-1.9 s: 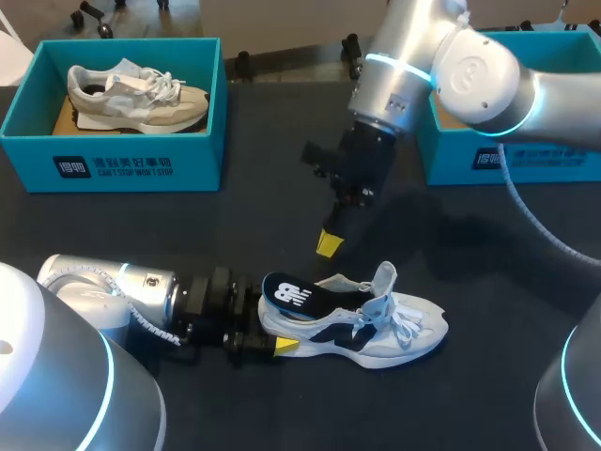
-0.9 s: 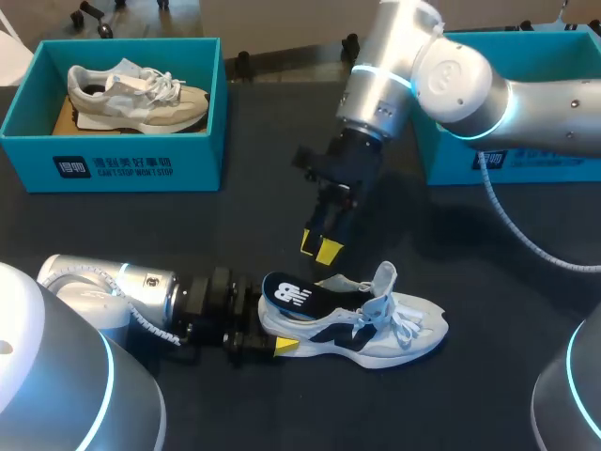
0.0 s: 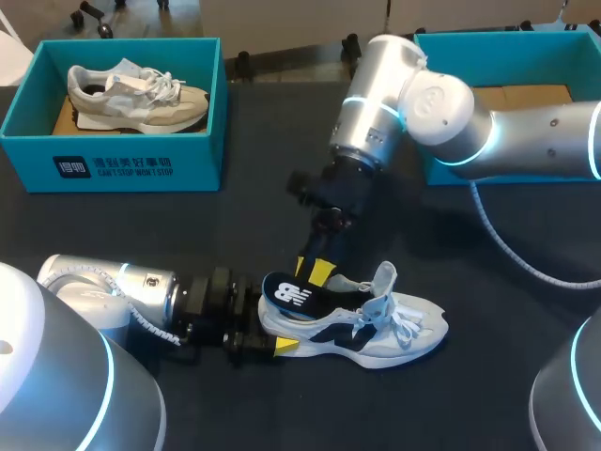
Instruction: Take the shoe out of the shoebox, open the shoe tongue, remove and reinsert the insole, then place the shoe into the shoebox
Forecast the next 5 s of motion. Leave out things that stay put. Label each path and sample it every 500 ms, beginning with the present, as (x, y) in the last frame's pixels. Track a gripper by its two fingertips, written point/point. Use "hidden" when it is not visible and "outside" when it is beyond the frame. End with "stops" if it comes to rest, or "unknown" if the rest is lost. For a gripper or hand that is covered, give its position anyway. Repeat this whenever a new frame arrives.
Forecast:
black insole with white logo: (335, 306) (335, 306) (333, 305) (330, 303) (328, 301) (327, 300) (326, 300) (326, 300) (320, 287) (309, 270) (290, 230)
robot's right gripper: (315, 286)/(302, 283) (313, 293)/(304, 291) (310, 299)/(301, 298) (304, 300)/(303, 300) (293, 290)/(292, 289) (298, 291)/(289, 289) (302, 299)/(296, 298) (300, 301)/(299, 301) (292, 277)/(291, 277) (291, 268)/(290, 268) (246, 216)/(245, 216)

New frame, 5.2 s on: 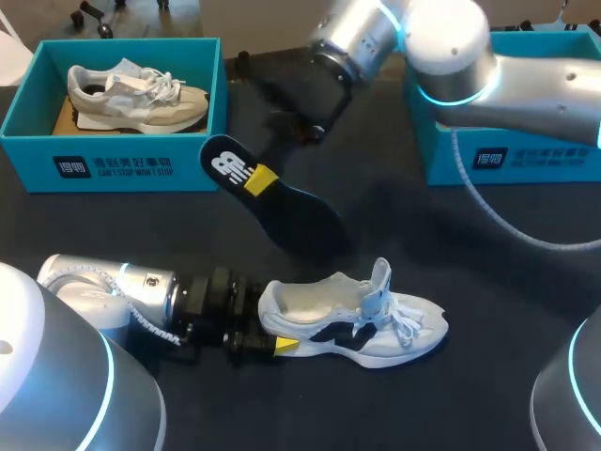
black insole with white logo: (279, 201) (283, 194) (322, 174) (348, 176) (373, 179) (391, 191) (426, 187) (453, 188) (444, 185) (451, 183) (452, 170)
robot's right gripper: (249, 193)/(248, 193) (251, 184)/(250, 183) (293, 158)/(292, 158) (317, 173)/(316, 173) (343, 149)/(343, 148) (370, 165)/(369, 164) (407, 142)/(406, 141) (442, 149)/(441, 148) (432, 140)/(431, 140) (438, 140)/(437, 139) (444, 121)/(443, 121)

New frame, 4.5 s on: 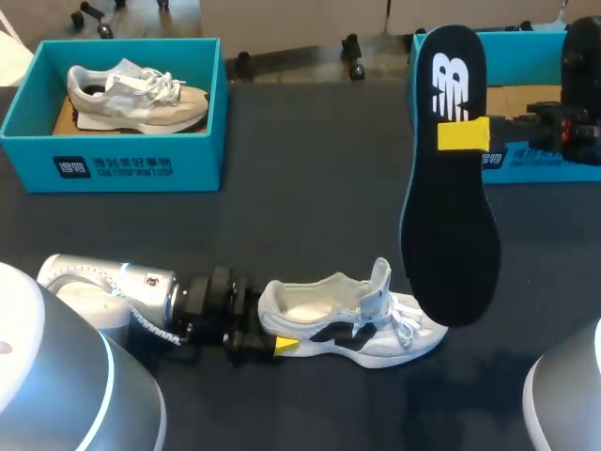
black insole with white logo: (451, 183) (452, 170) (453, 159) (450, 162) (448, 168) stops
robot's left gripper: (300, 303)/(298, 342) (300, 303)/(298, 342) (300, 303)/(298, 342) (299, 303)/(297, 341) (299, 302)/(297, 341) (295, 299)/(290, 341) (283, 296)/(276, 339) (267, 291)/(254, 335) (267, 287)/(253, 331) (264, 288)/(251, 335) (261, 287)/(249, 334)
robot's right gripper: (438, 140)/(437, 139) (444, 121)/(443, 121) (444, 114)/(443, 114) (441, 119)/(440, 118) (440, 125)/(439, 125) stops

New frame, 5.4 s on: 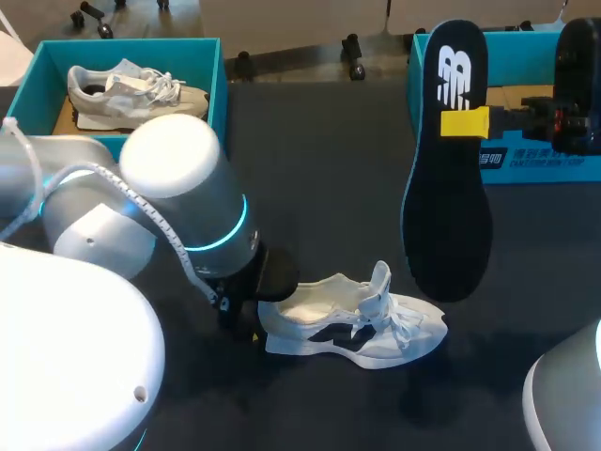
white sneaker with black logo: (351, 323) (351, 323) (351, 323) (351, 323) (351, 323) (352, 322) (350, 320) (341, 318) (314, 322) (297, 332) (299, 345)
robot's left gripper: (263, 286)/(253, 334) (281, 253)/(272, 302) (297, 248)/(288, 297) (325, 254)/(318, 297) (335, 273)/(331, 300) (334, 288)/(333, 295) (339, 288)/(339, 291) (327, 281)/(325, 283) (318, 281)/(315, 283) (309, 296)/(306, 297) (314, 313)/(310, 313)

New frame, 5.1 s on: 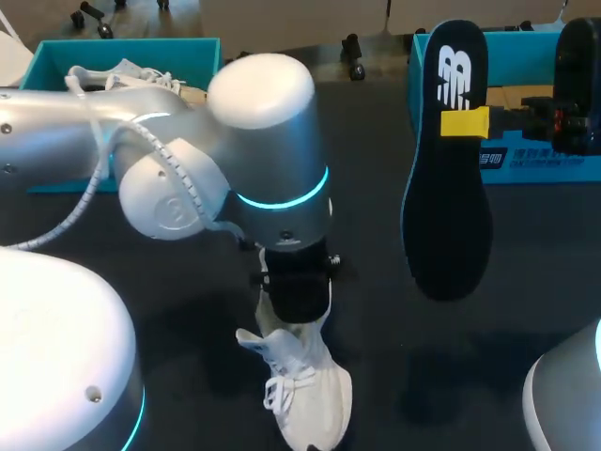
white sneaker with black logo: (300, 348) (307, 350) (314, 352) stops
robot's left gripper: (315, 318)/(311, 318) (324, 325)/(320, 325) (332, 321)/(329, 322) (334, 323)/(331, 323) (339, 325)/(336, 325) (367, 313)/(332, 315) (381, 261)/(330, 276) (363, 198)/(323, 227) (340, 159)/(314, 198) (336, 144)/(317, 180) (315, 128)/(311, 166)

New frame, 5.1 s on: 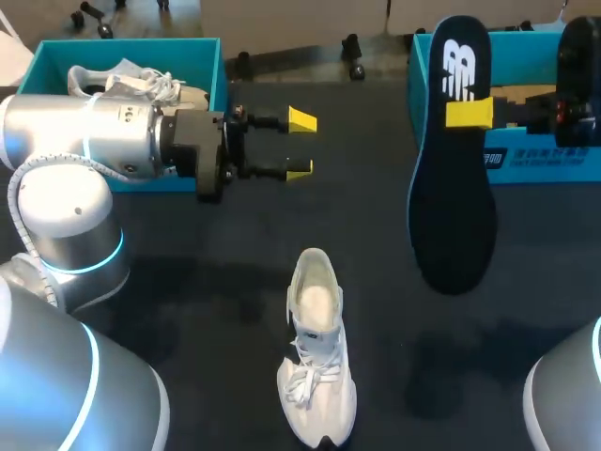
black insole with white logo: (454, 162) (445, 145) (436, 131) (441, 125) (441, 122) (411, 125) (389, 126) (379, 133) (366, 142) stops
robot's left gripper: (316, 127)/(312, 166) (316, 127)/(312, 165) (316, 126)/(312, 165) (316, 127)/(312, 165) (316, 127)/(312, 165) (316, 127)/(312, 165) (316, 126)/(312, 165) (325, 128)/(320, 166) (344, 122)/(339, 160) (352, 126)/(347, 162) (361, 127)/(358, 151)
robot's right gripper: (446, 117)/(445, 117) (436, 96)/(436, 97) (422, 86)/(421, 87) (429, 80)/(429, 81) (429, 76)/(428, 77) (401, 81)/(400, 83) (380, 82)/(380, 84) (369, 91)/(369, 93) (360, 99)/(360, 100) stops

